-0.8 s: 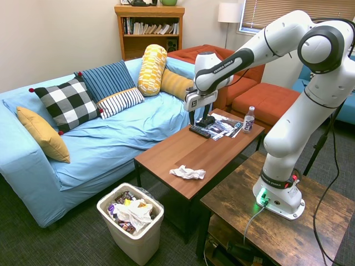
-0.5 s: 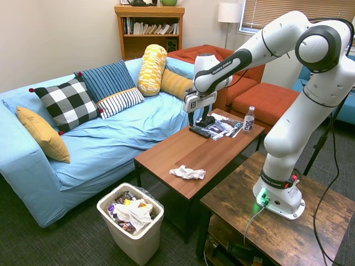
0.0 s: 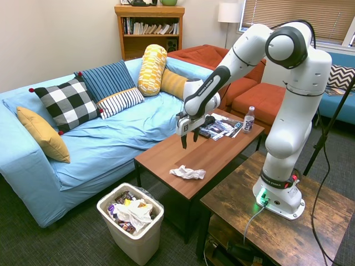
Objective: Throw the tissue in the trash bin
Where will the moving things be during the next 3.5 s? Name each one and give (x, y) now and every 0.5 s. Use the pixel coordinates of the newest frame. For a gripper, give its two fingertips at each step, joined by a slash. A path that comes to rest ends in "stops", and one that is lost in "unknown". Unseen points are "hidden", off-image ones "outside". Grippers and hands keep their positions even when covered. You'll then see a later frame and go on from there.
crumpled white tissue: (187, 173) (187, 173) (188, 173) (187, 172) (177, 166) (167, 160) (138, 175) (130, 194)
robot gripper: (185, 149)/(195, 141) (186, 171)/(195, 163) (185, 179)/(193, 171) (185, 178)/(191, 171) (175, 171)/(179, 166) (165, 163)/(168, 161) (136, 178)/(139, 176) (128, 198)/(131, 195)

